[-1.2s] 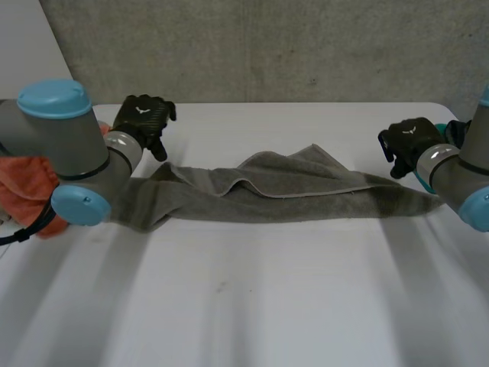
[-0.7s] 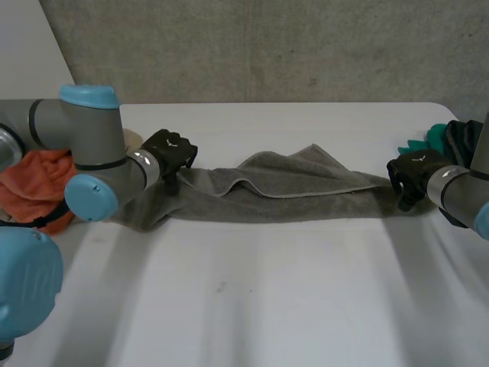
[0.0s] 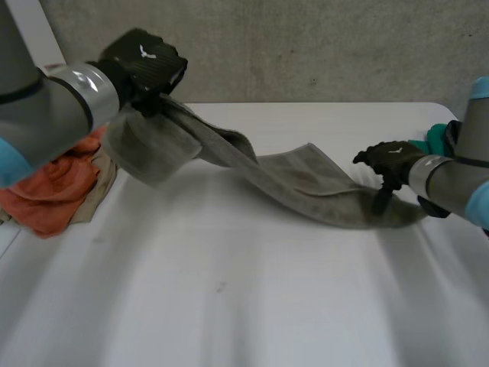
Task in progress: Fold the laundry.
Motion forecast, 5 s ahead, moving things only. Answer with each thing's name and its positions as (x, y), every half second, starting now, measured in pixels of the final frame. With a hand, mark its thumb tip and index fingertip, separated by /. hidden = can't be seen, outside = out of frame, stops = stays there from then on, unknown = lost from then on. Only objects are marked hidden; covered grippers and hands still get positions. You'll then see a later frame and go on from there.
grey towel: (256, 167) (228, 157) (212, 140) (234, 105) (267, 181) (275, 202) (272, 201) (279, 129) (288, 41) (277, 70) (261, 128)
left robot hand: (149, 113)/(165, 95) (135, 76)/(151, 56) (133, 47)/(150, 24) (129, 80)/(135, 63) (142, 180)/(153, 161) (155, 207)/(165, 188) (144, 186)/(155, 169) outside outside outside outside
right robot hand: (377, 212)/(355, 161) (351, 217)/(339, 187) (324, 218)/(315, 195) (361, 139)/(352, 124) (361, 213)/(349, 195) (363, 236)/(350, 219) (369, 228)/(357, 211) outside outside outside outside

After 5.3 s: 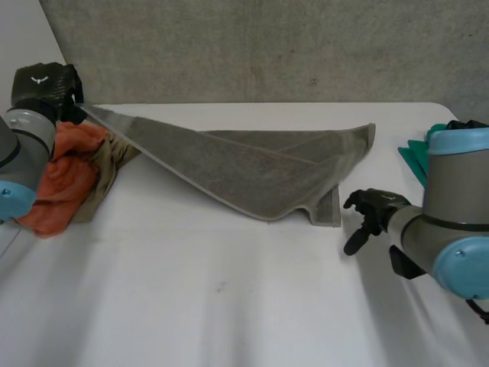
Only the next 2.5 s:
grey towel: (251, 164) (249, 168) (247, 172) (247, 162) (252, 92) (256, 37)
left robot hand: (79, 120)/(79, 104) (77, 142)/(80, 127) (76, 164)/(81, 150) (74, 166)/(80, 153) (71, 92)/(76, 78) (69, 33)/(73, 18)
right robot hand: (348, 252)/(345, 207) (369, 244)/(360, 211) (389, 237)/(375, 215) (409, 213)/(393, 199) (430, 120)/(420, 105) (446, 46)/(442, 29)

